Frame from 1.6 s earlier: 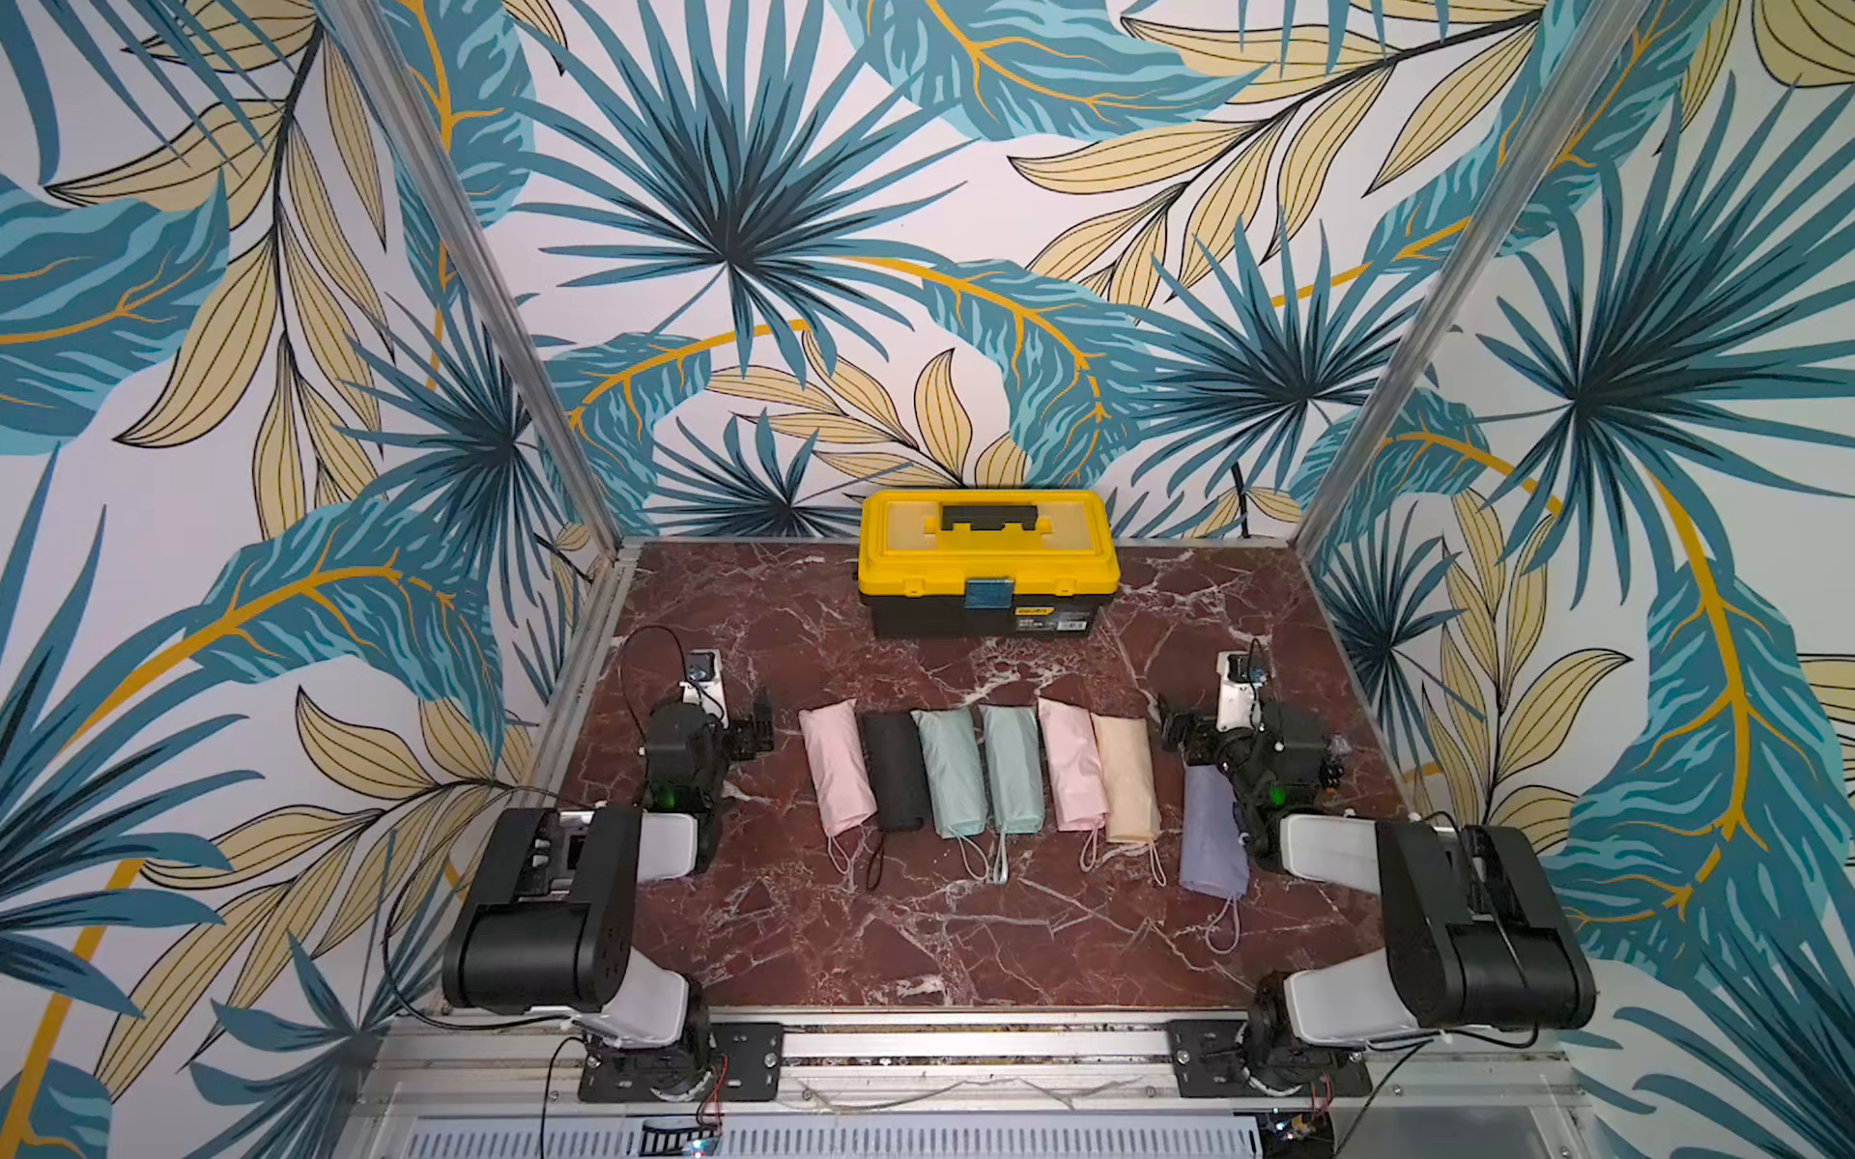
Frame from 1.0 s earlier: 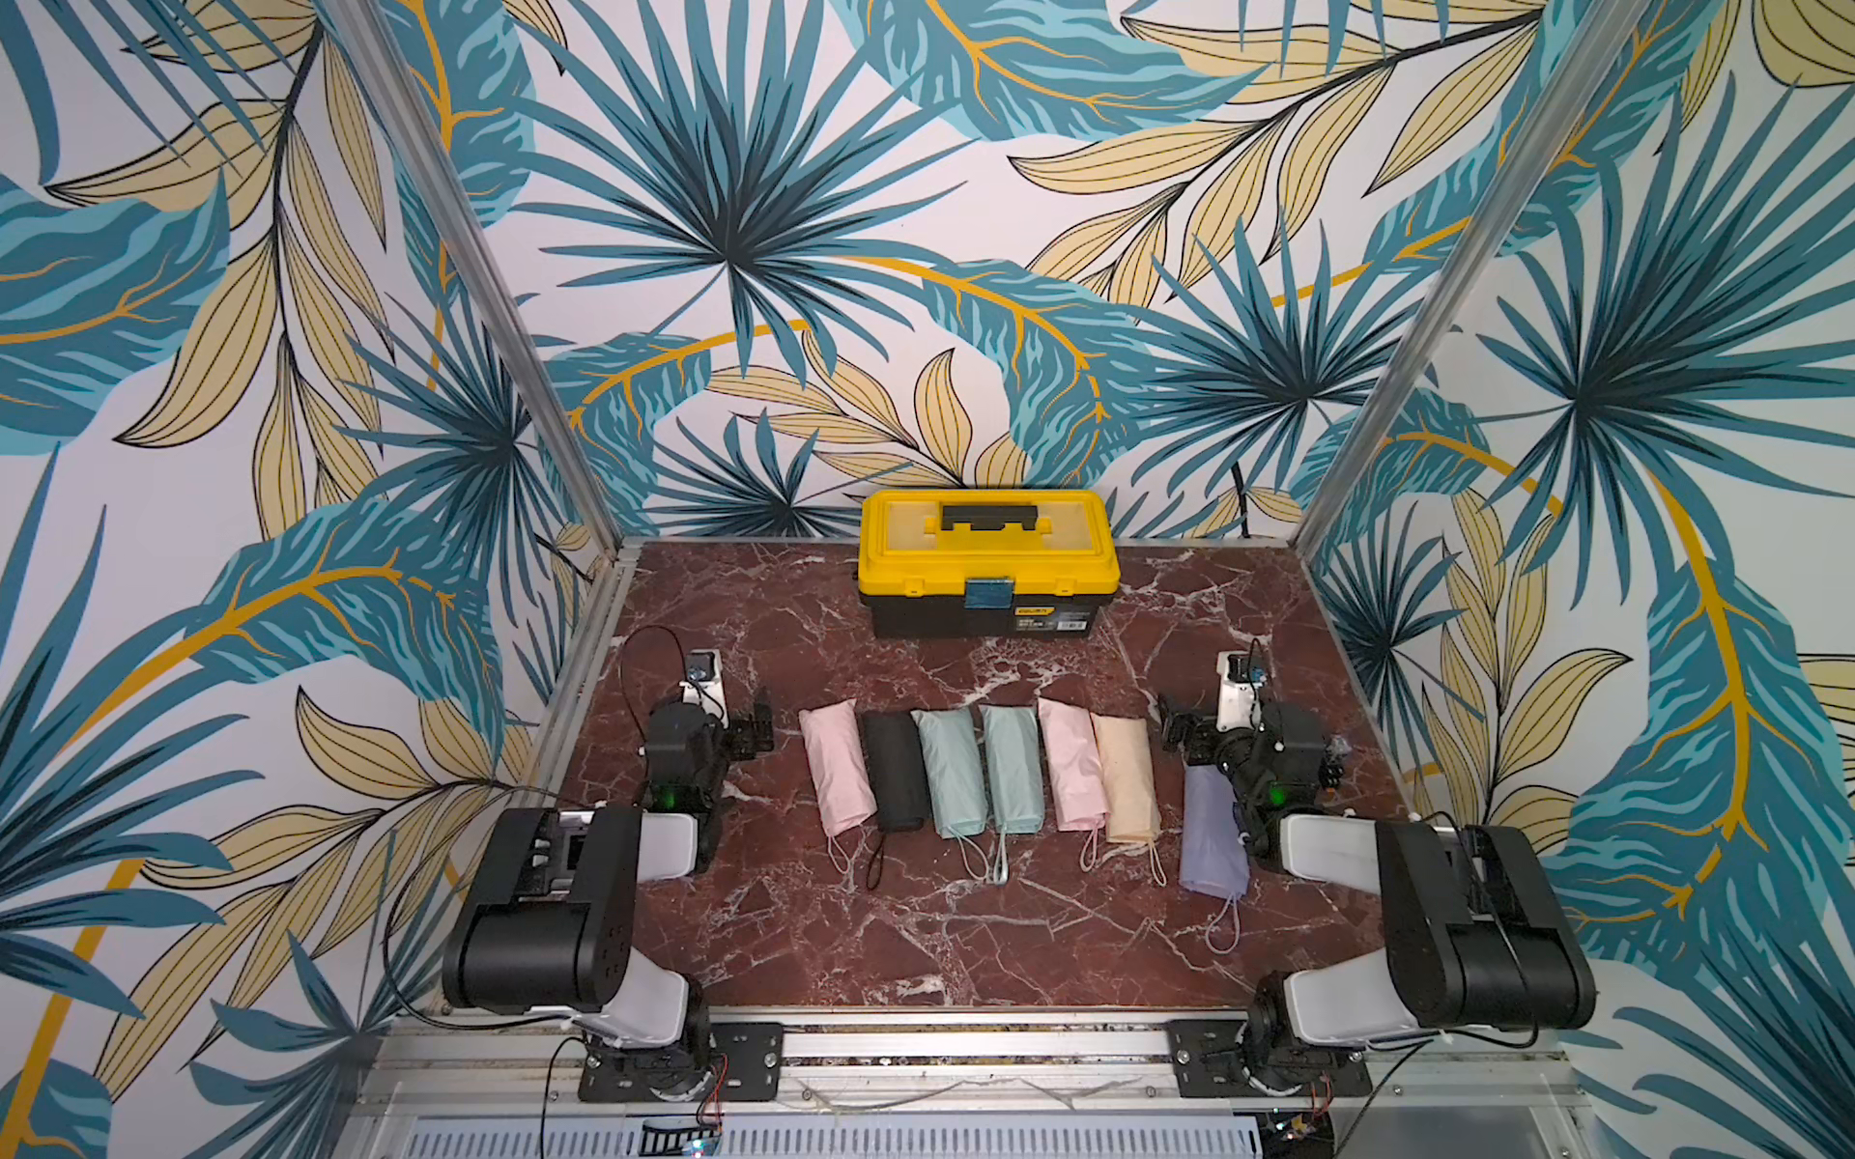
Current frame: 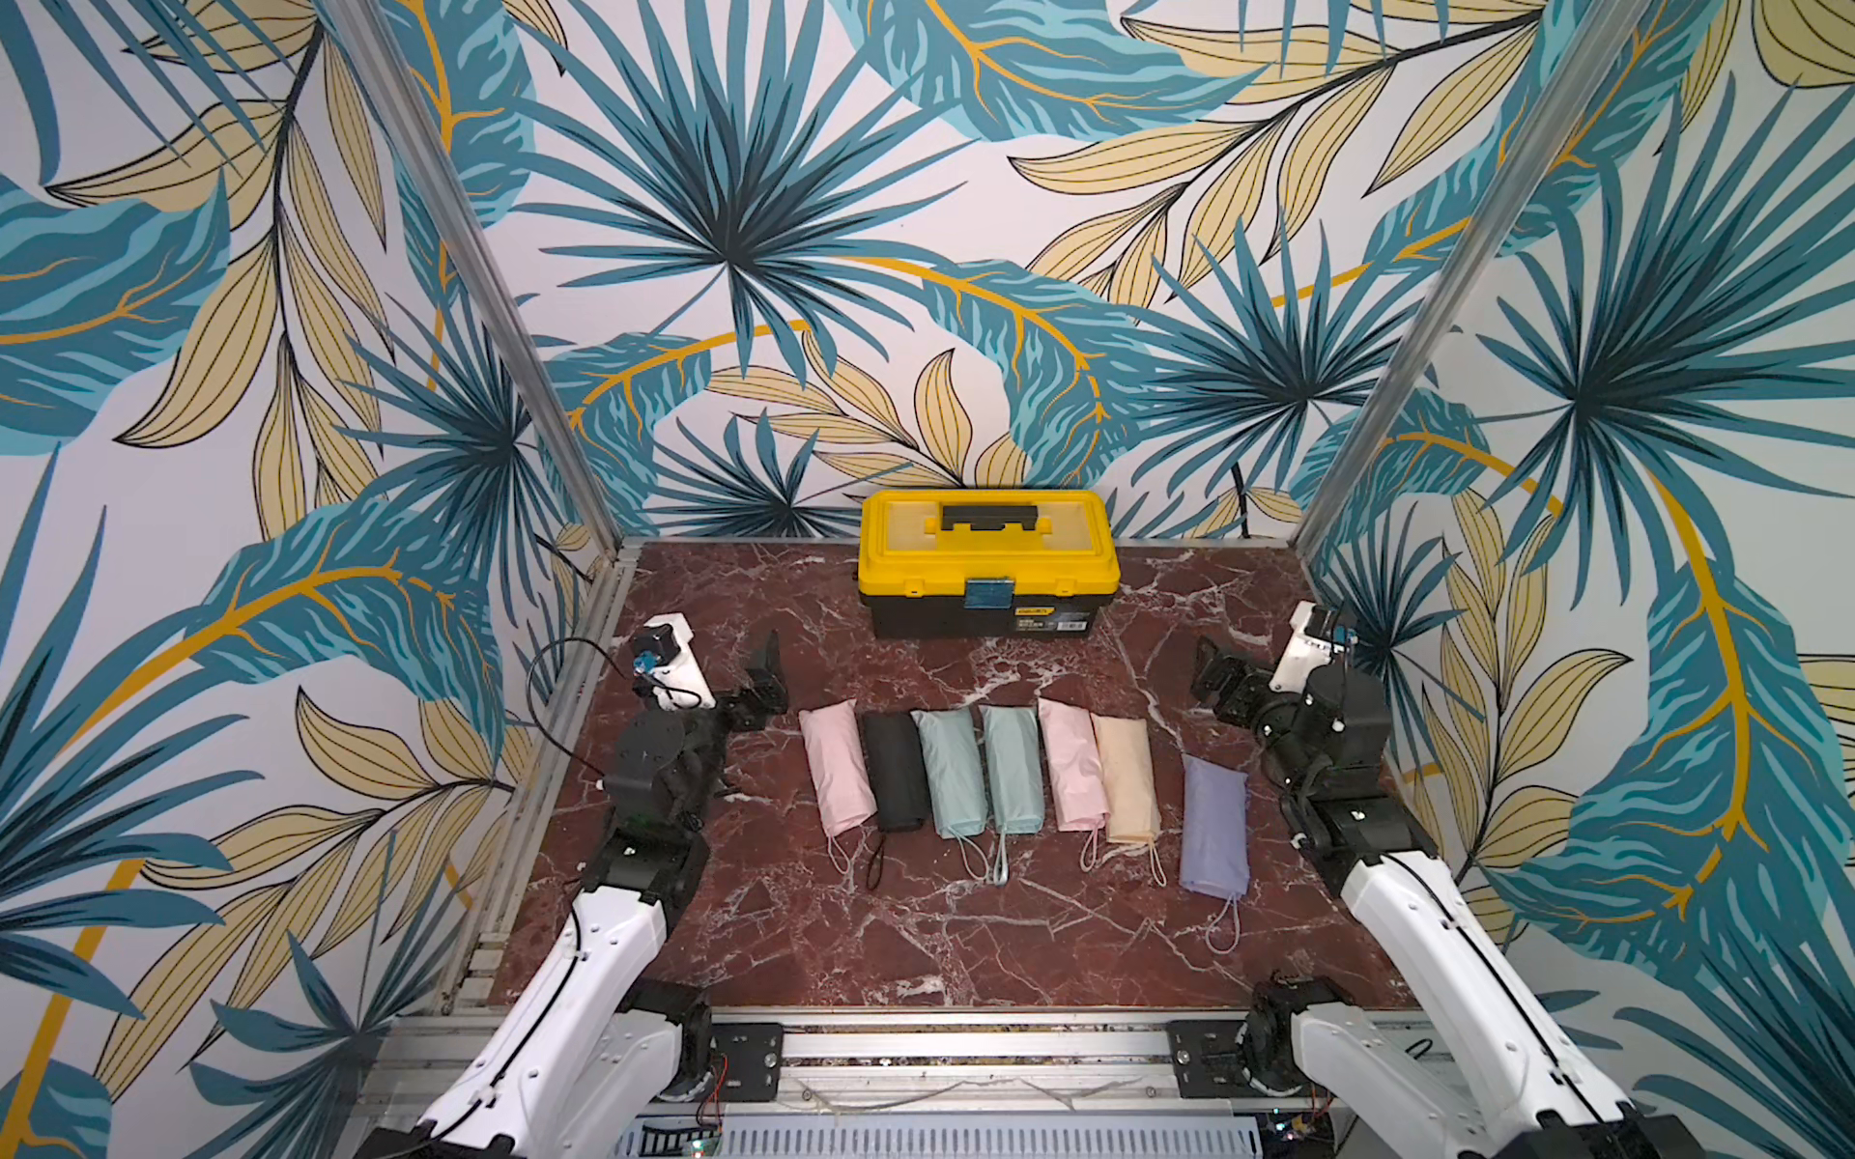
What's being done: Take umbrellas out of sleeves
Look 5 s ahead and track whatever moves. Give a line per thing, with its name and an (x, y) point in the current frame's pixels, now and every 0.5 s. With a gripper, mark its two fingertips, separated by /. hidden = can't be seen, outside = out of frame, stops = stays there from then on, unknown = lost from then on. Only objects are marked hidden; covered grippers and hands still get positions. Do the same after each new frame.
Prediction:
robot's left gripper: (692, 640)/(770, 632) (771, 713)/(847, 714) (756, 738)/(831, 728) (785, 746)/(854, 731) (802, 750)/(862, 738) (807, 754)/(847, 747) (784, 788)/(833, 774) (749, 768)/(812, 744) (685, 769)/(758, 733) (672, 781)/(747, 745) (672, 783)/(747, 746)
robot's right gripper: (1204, 638)/(1275, 660) (1170, 748)/(1232, 780) (1167, 754)/(1227, 784) (1166, 754)/(1226, 783) (1165, 755)/(1224, 785) (1159, 761)/(1219, 791) (1055, 783)/(1117, 785) (914, 850)/(975, 821) (793, 878)/(855, 850) (775, 894)/(817, 876) (785, 891)/(821, 876)

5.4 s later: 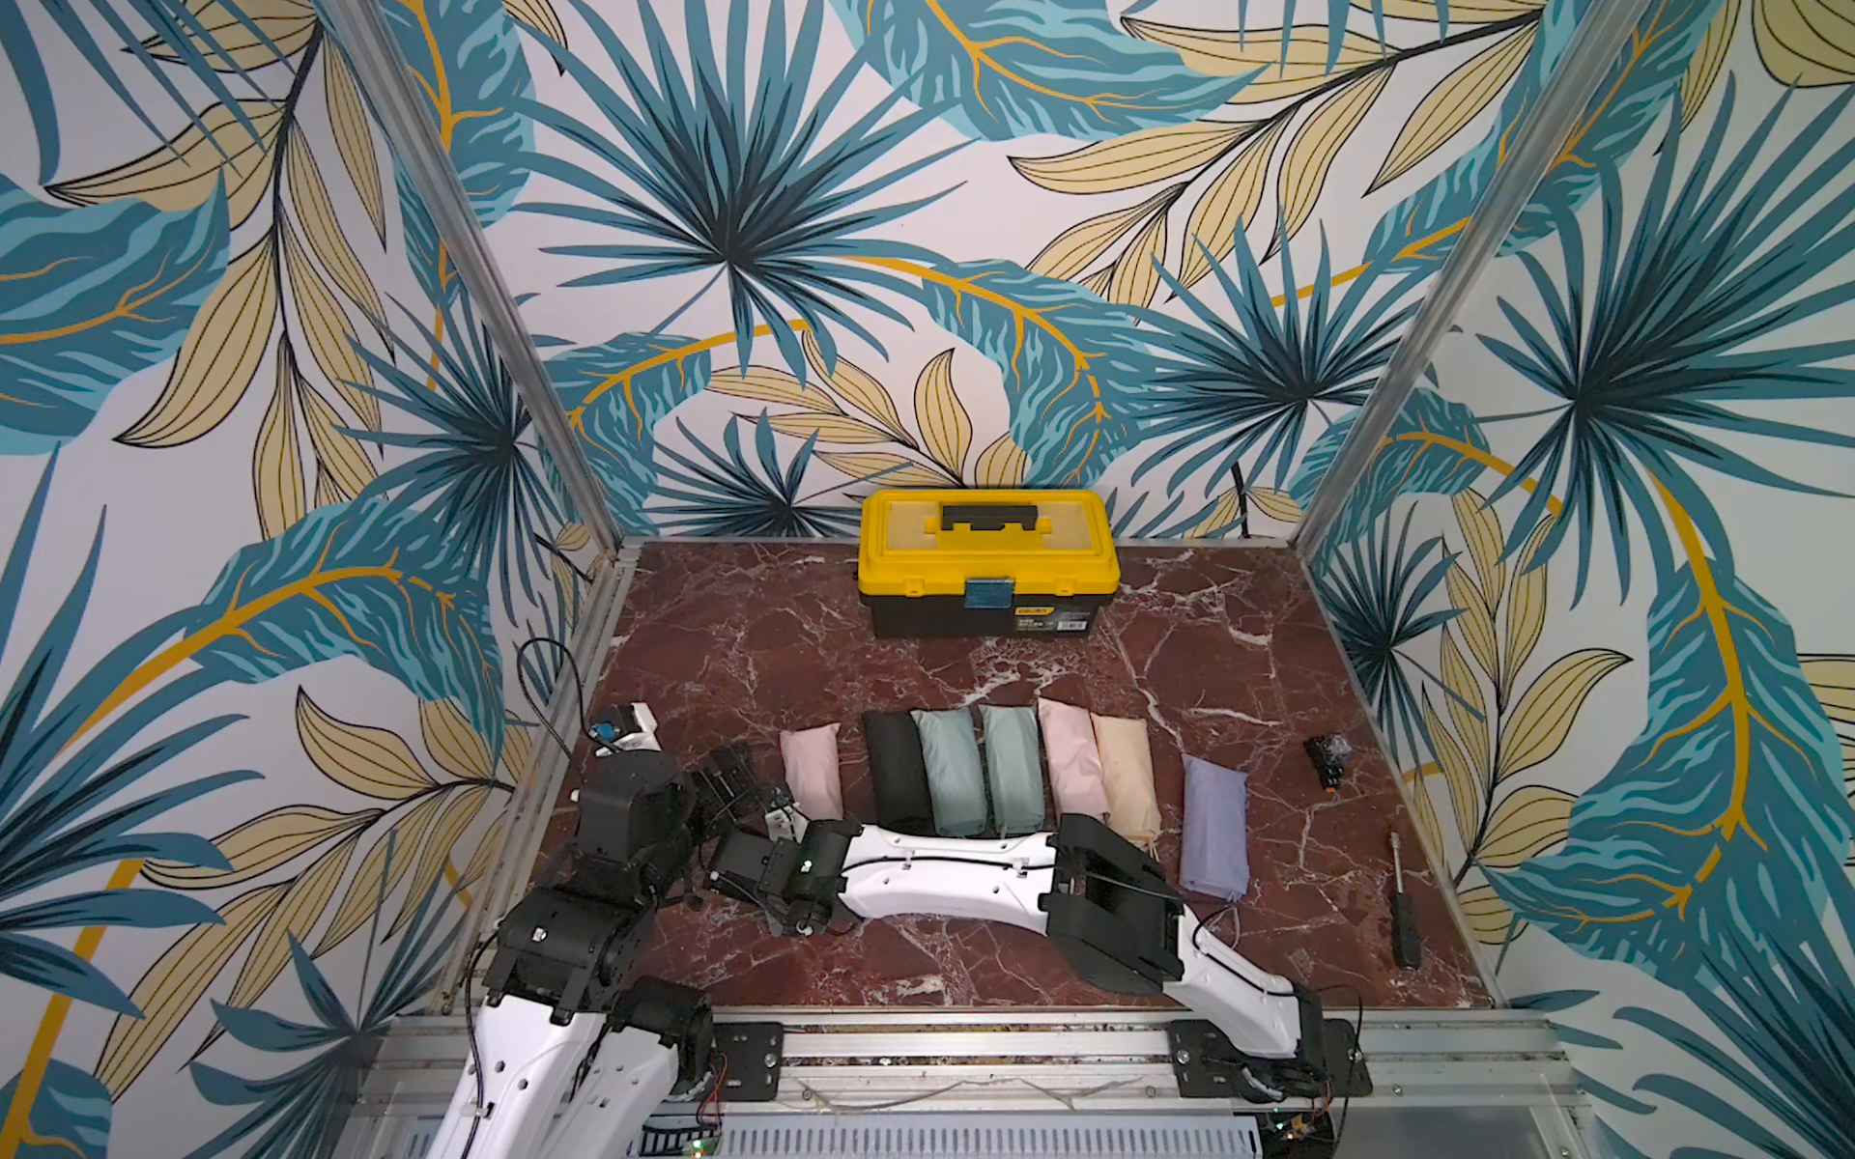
robot's left gripper: (673, 787)/(748, 750) (674, 791)/(749, 754) (679, 788)/(754, 750) (692, 779)/(765, 742) (718, 774)/(786, 737) (749, 757)/(750, 756) (748, 768)/(762, 748) (752, 783)/(767, 762) (748, 781)/(764, 758) (757, 771)/(767, 757) (765, 760)/(766, 759)
robot's right gripper: (792, 890)/(817, 880) (797, 894)/(813, 888) (805, 891)/(806, 890) (821, 886)/(822, 885) (864, 883)/(865, 883) stops

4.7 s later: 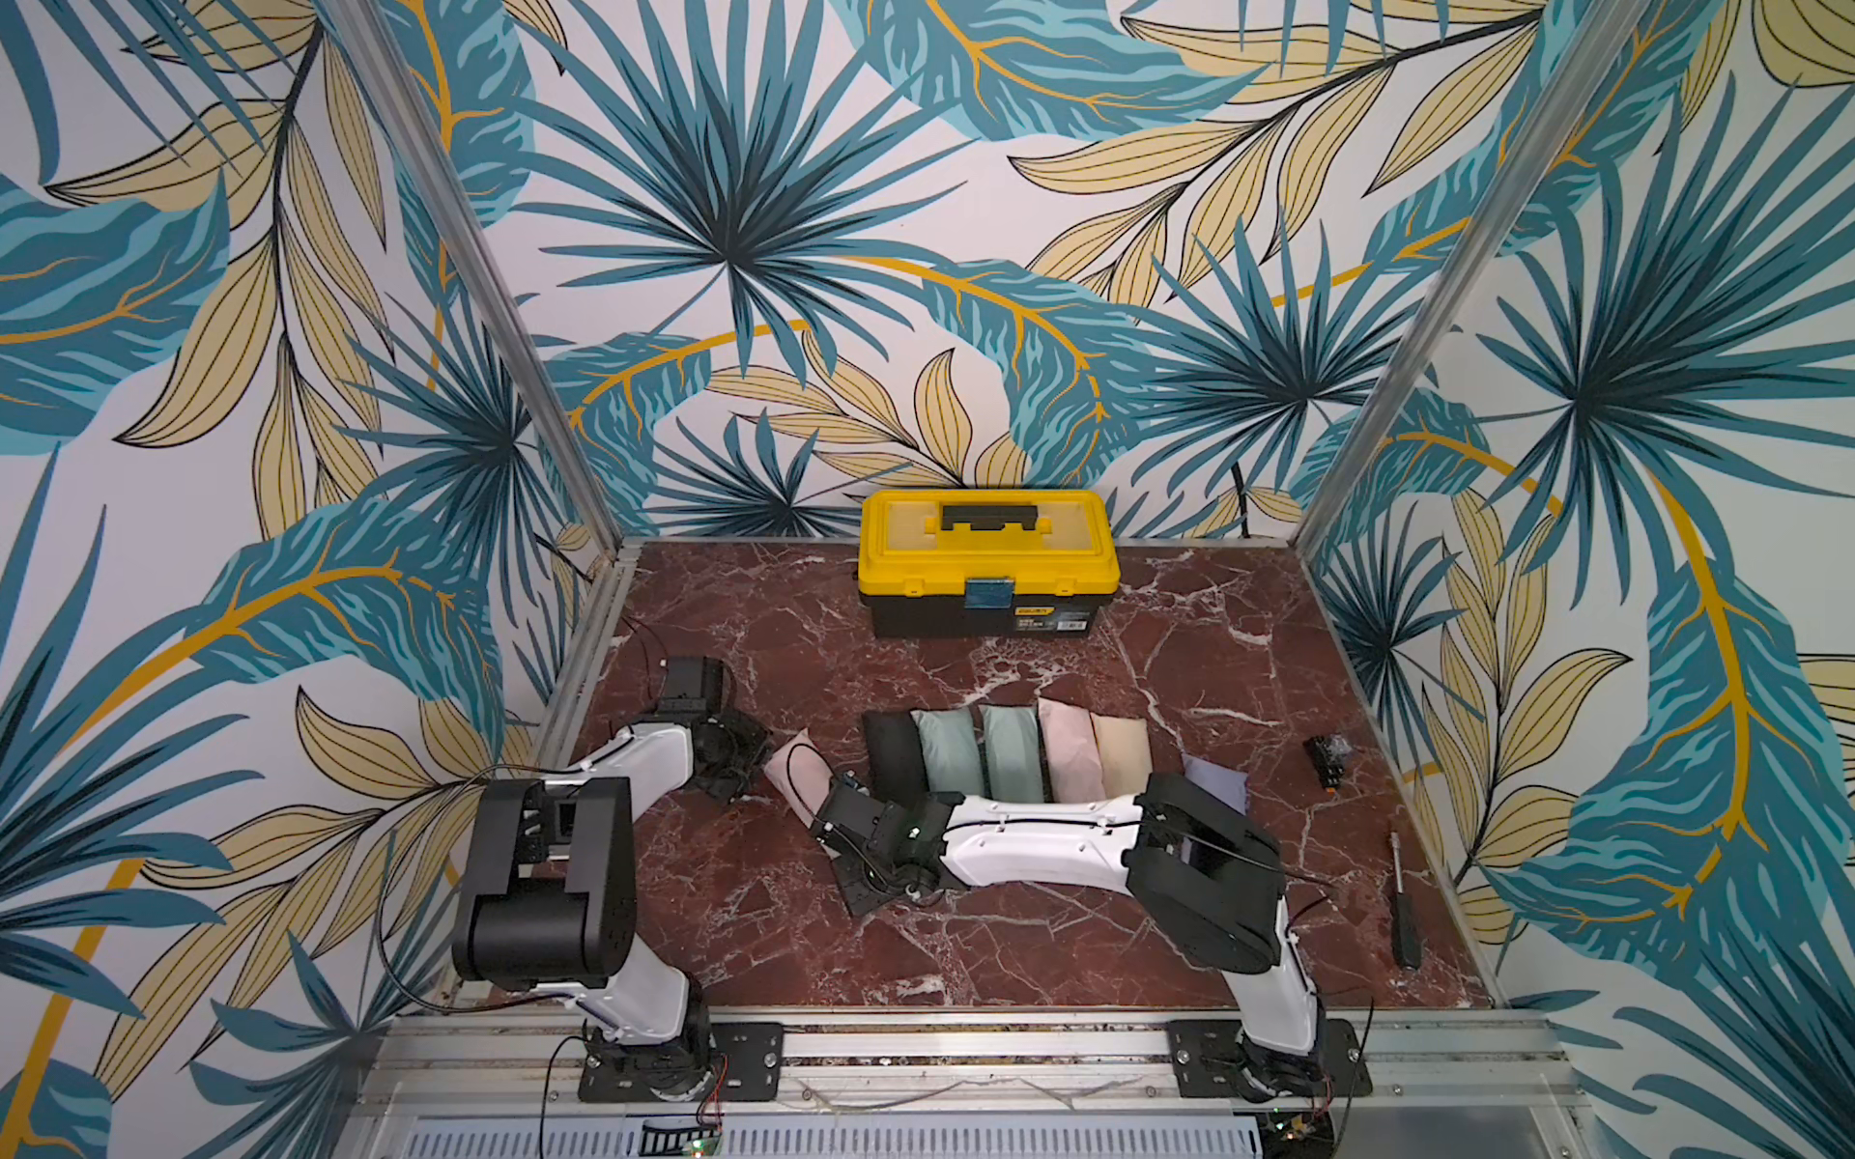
pink umbrella sleeve: (812, 791) (812, 790) (812, 788) (804, 783) (794, 777) (778, 766) (767, 759) stops
robot's left gripper: (761, 767)/(767, 756) (765, 759)/(766, 758) (768, 750)/(768, 749) (759, 738)/(760, 737) (753, 729)/(754, 728) (737, 708)/(738, 707) (723, 701)/(724, 701) (718, 708)/(719, 706) (717, 711)/(717, 710) (703, 714)/(728, 682) (731, 676)/(754, 660)
robot's right gripper: (858, 881)/(859, 880) (858, 881)/(859, 880) (851, 894)/(852, 894) (852, 900)/(853, 899) (841, 914)/(842, 913) (831, 910)/(832, 910) (822, 904)/(823, 903) (822, 903)/(823, 903) (834, 900)/(835, 899) (850, 917)/(851, 916) (849, 919)/(850, 918)

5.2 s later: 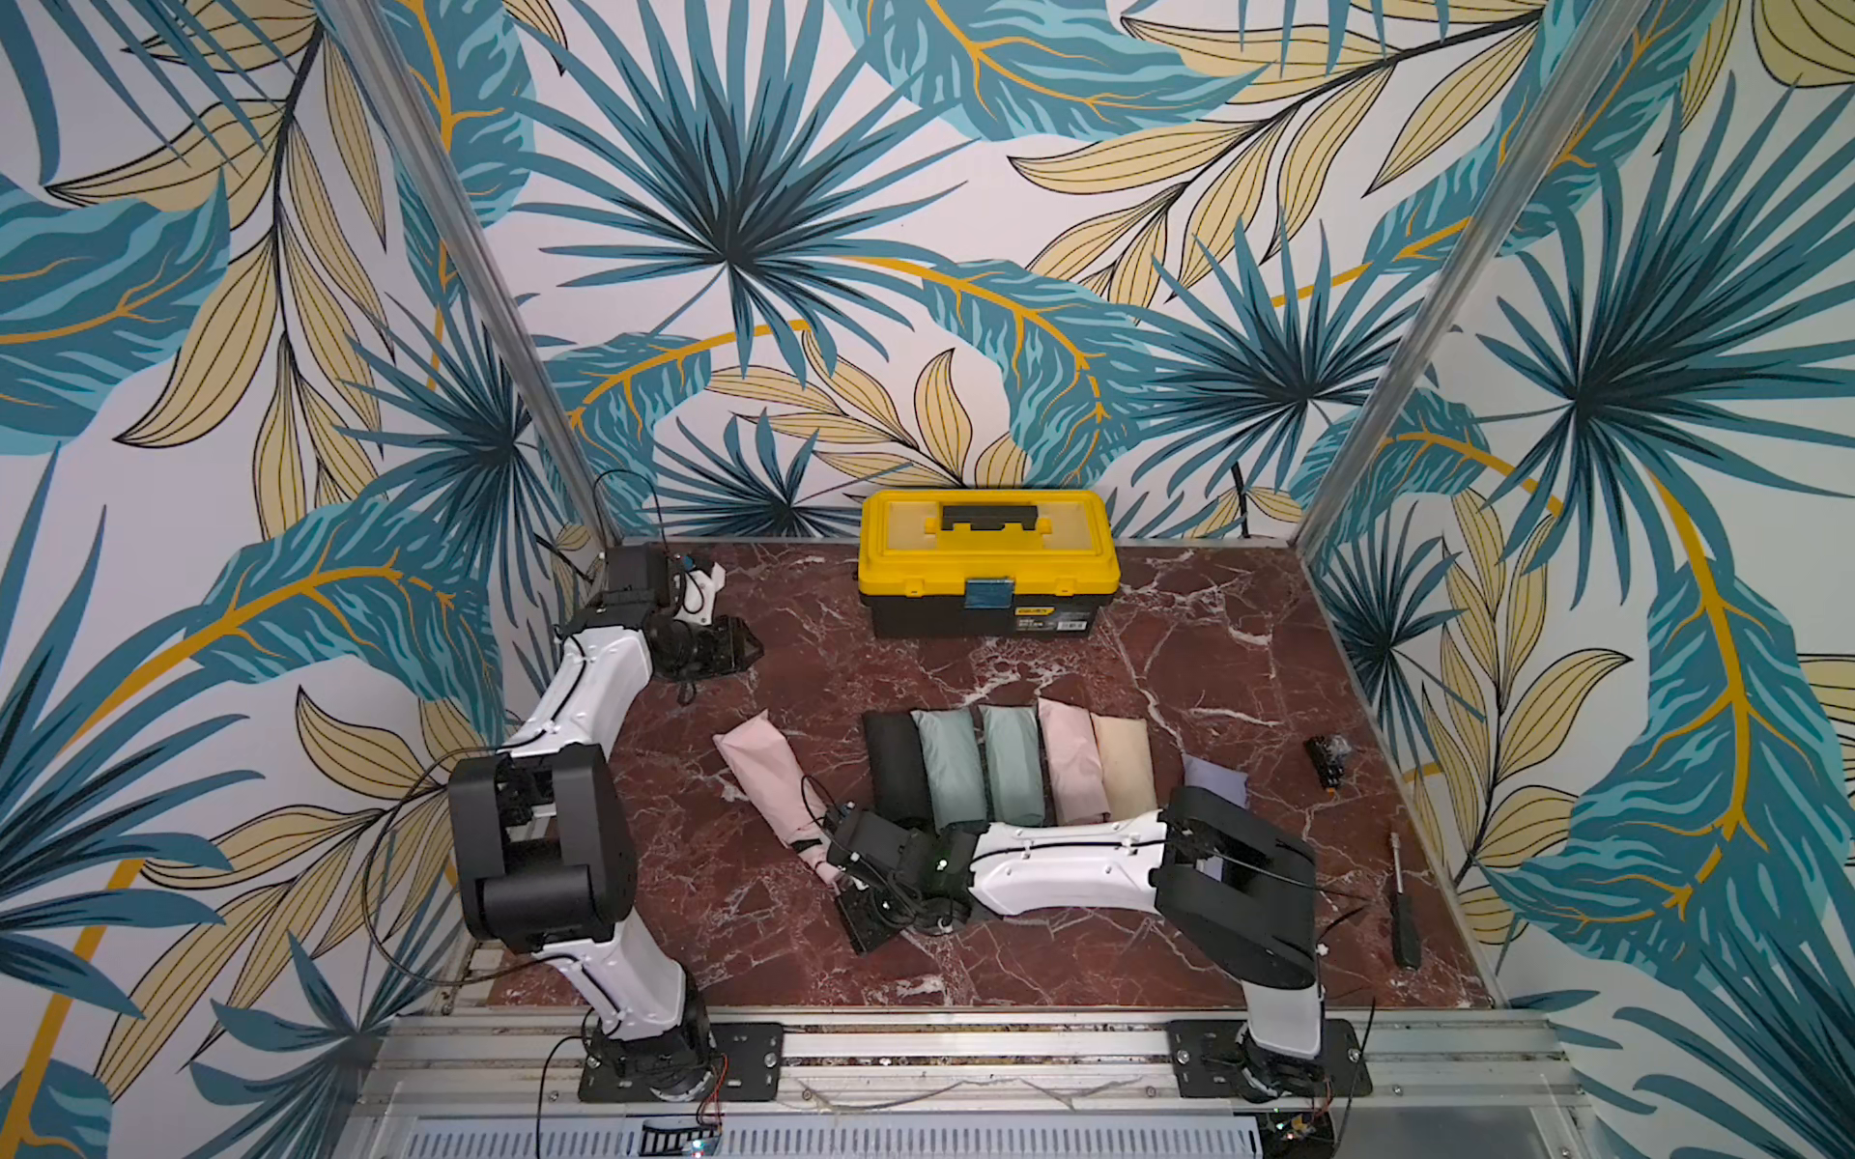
pink umbrella sleeve: (765, 774) (768, 774) (768, 776) (768, 777) (768, 777) (767, 775) (756, 749) (748, 727) stops
robot's left gripper: (735, 655)/(763, 650) (739, 664)/(777, 685) (748, 709)/(787, 726) (761, 731)/(780, 735) (767, 725)/(767, 725) (757, 717)/(759, 717) (745, 687)/(746, 687) (736, 663)/(745, 666) (720, 653)/(756, 661) (727, 737)/(761, 717) (732, 739)/(758, 719)

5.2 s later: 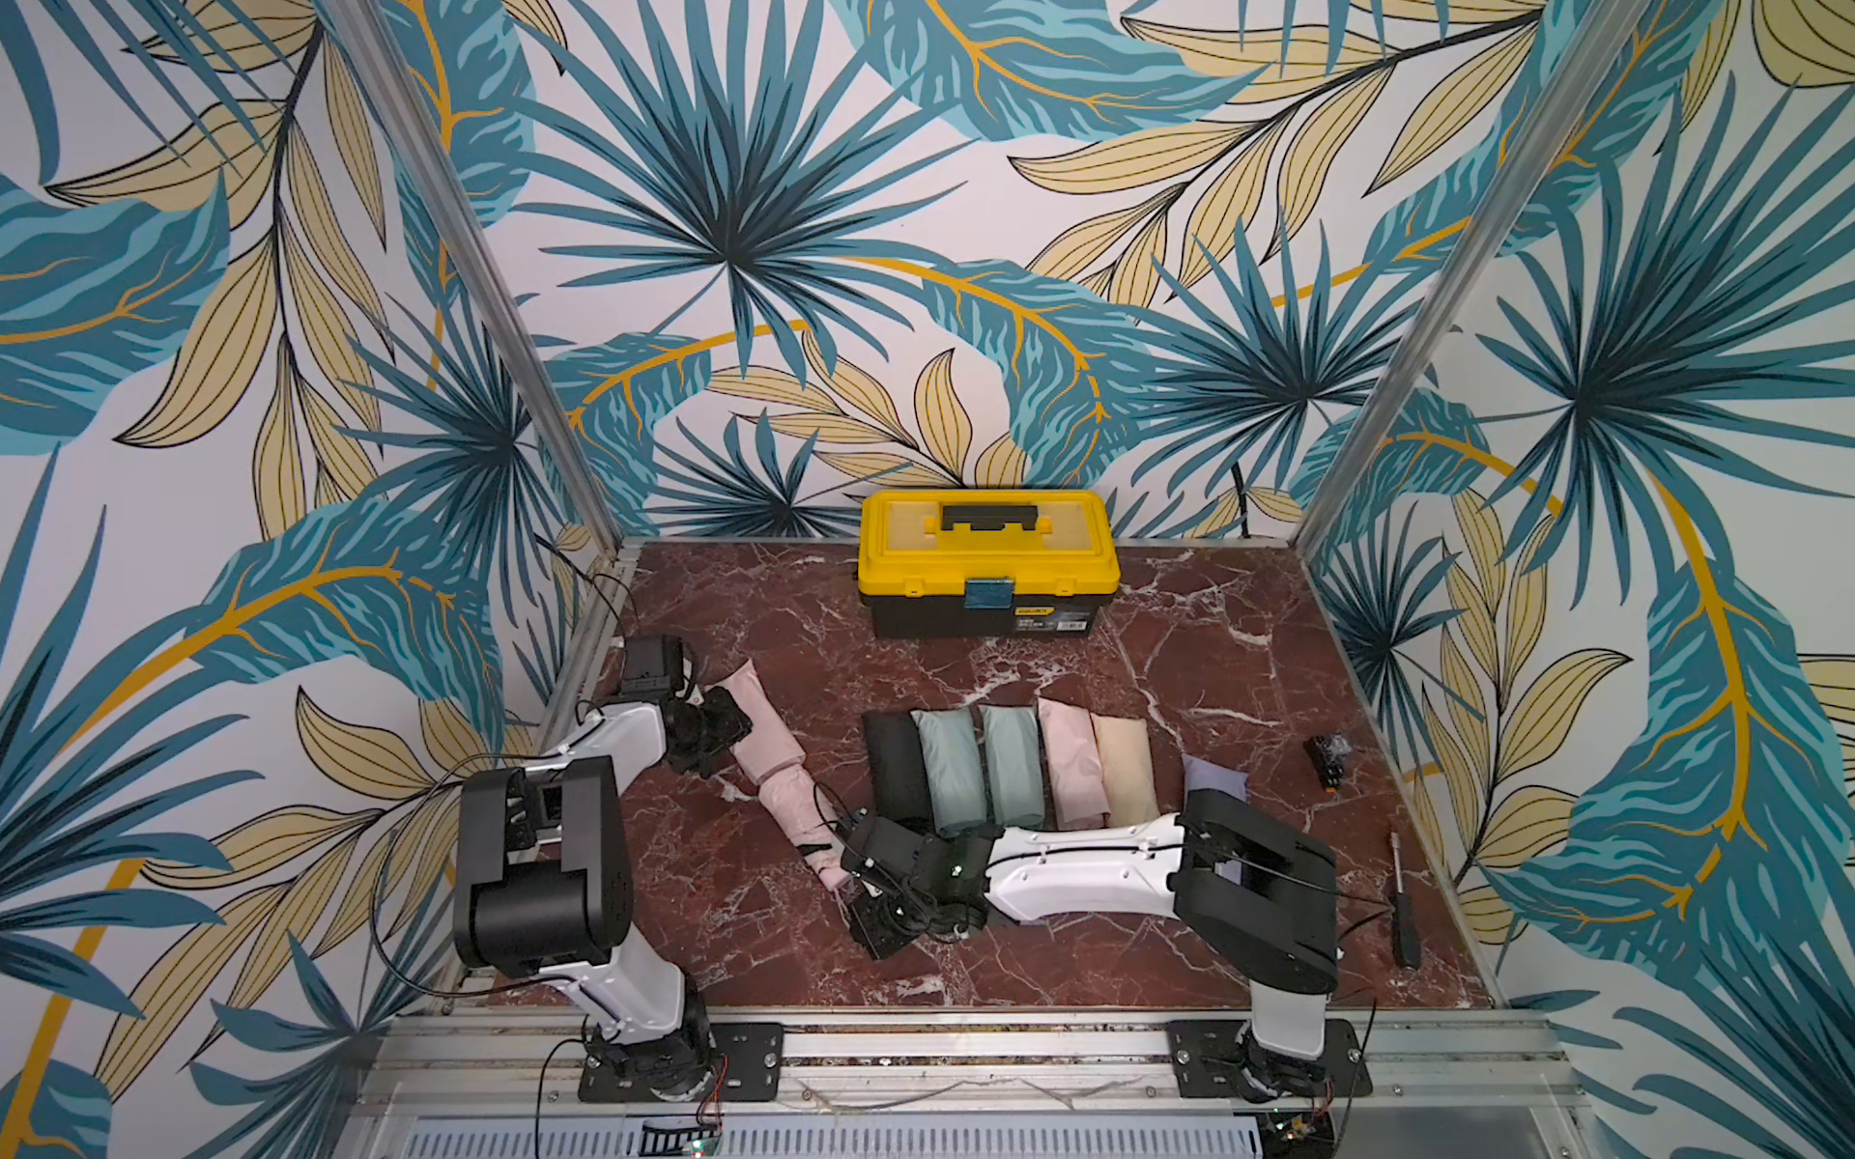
pink umbrella sleeve: (754, 724) (754, 724) (725, 658) (727, 668) (722, 684) stops
pink folded umbrella: (806, 826) (806, 826) (806, 826) (809, 826) (812, 826) (792, 818) (756, 807) (733, 807) stops
robot's left gripper: (721, 743)/(748, 723) (731, 744)/(742, 736) (705, 664)/(706, 663) (711, 669)/(715, 669) (690, 653)/(719, 653) (698, 605)/(728, 602) (703, 582)/(732, 577) (706, 584)/(735, 578) (750, 587)/(771, 582) (763, 591)/(781, 587) (768, 591)/(785, 587)
robot's right gripper: (852, 935)/(868, 925) (853, 934)/(868, 925) (852, 936)/(869, 925) (837, 890)/(870, 859) (811, 847)/(852, 815) (782, 824)/(819, 803) (733, 796)/(772, 792) (717, 801)/(761, 801) (852, 745)/(901, 735) (882, 789)/(920, 779) (855, 819)/(893, 792)

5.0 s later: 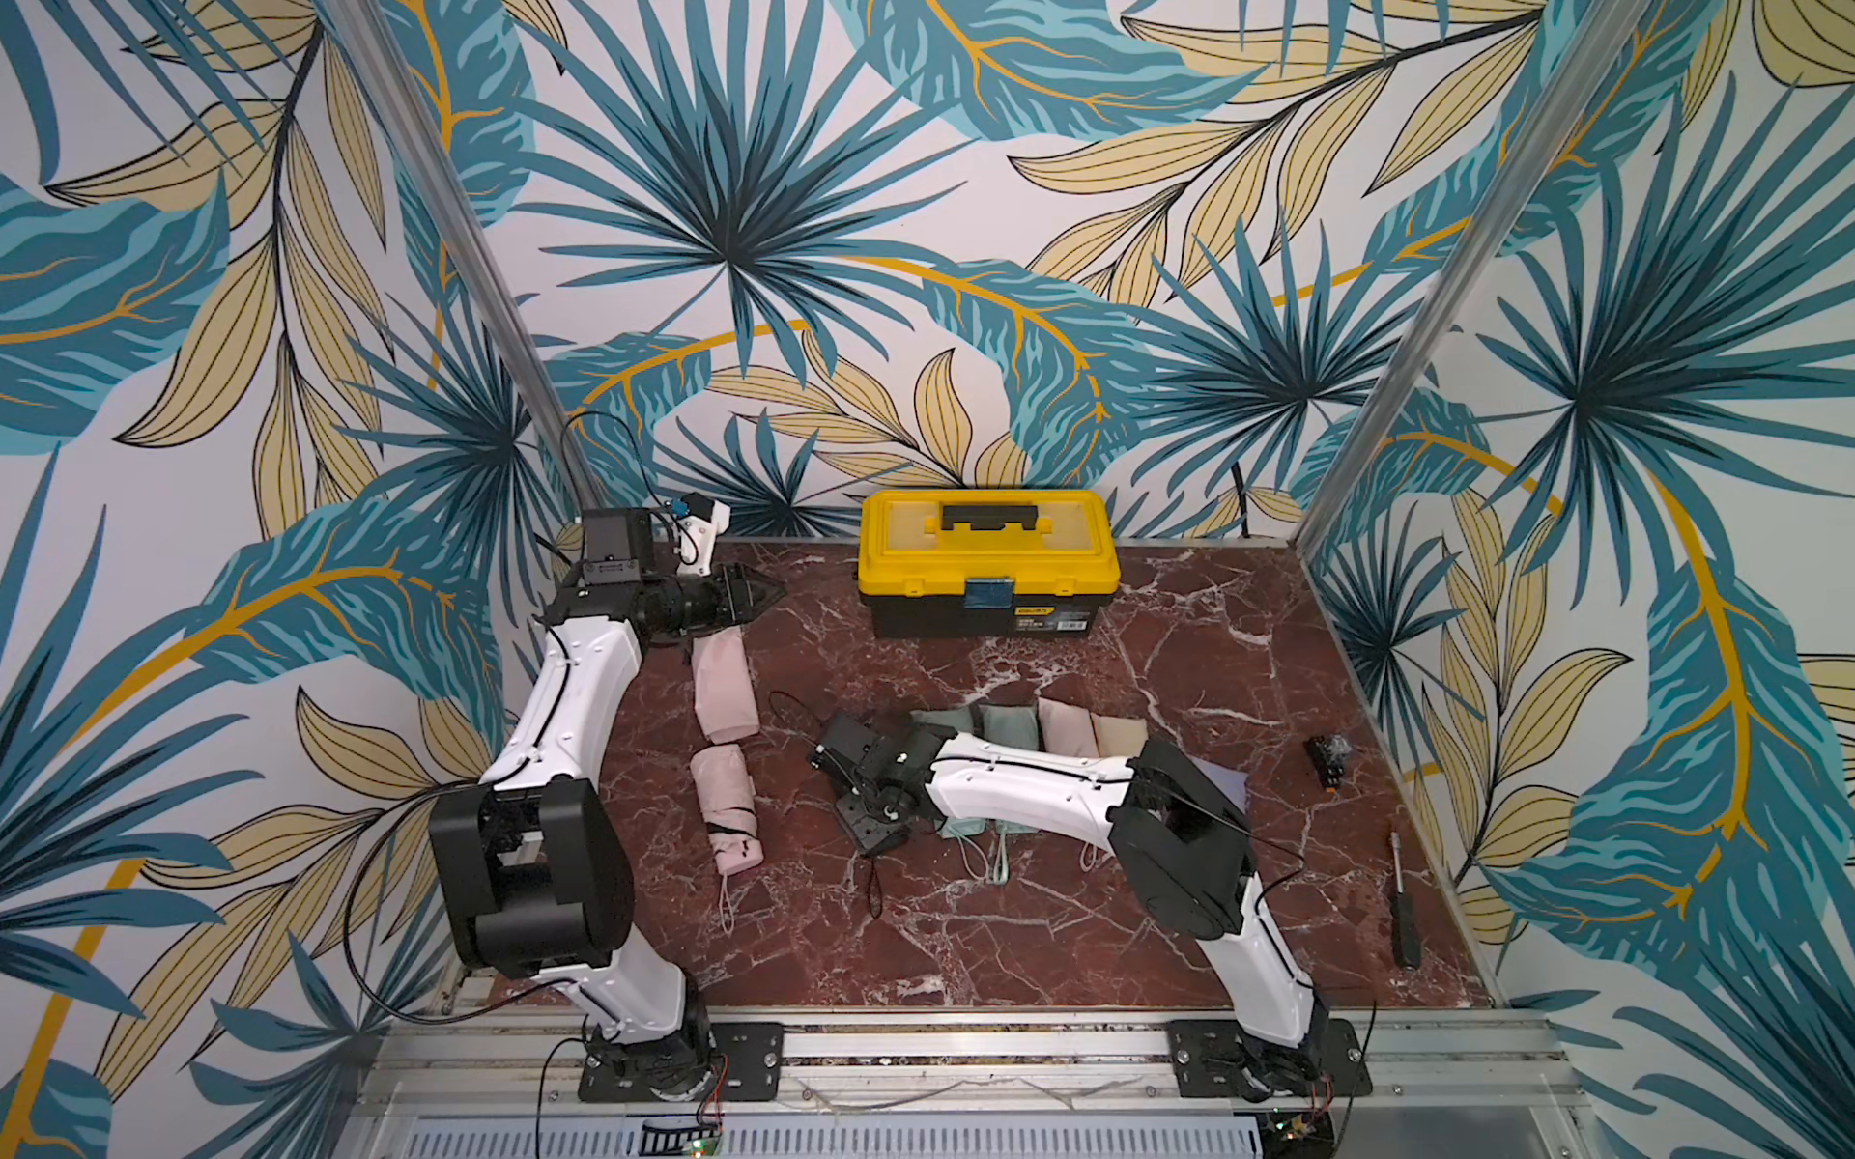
robot's left gripper: (768, 592)/(786, 587) (769, 592)/(787, 588) (769, 592)/(787, 588) (769, 592)/(787, 588) (824, 648)/(846, 657) (824, 737)/(846, 741) (805, 769)/(830, 758) (806, 808)/(824, 774) (800, 785)/(814, 751) (809, 794)/(821, 765) (821, 772)/(822, 770)
robot's right gripper: (855, 822)/(895, 793) (867, 877)/(913, 848) (892, 886)/(929, 865) (914, 887)/(925, 882) (917, 889)/(918, 888) (914, 897)/(916, 896) (912, 897)/(914, 897) (911, 899)/(912, 898) (899, 899)/(901, 899) stops

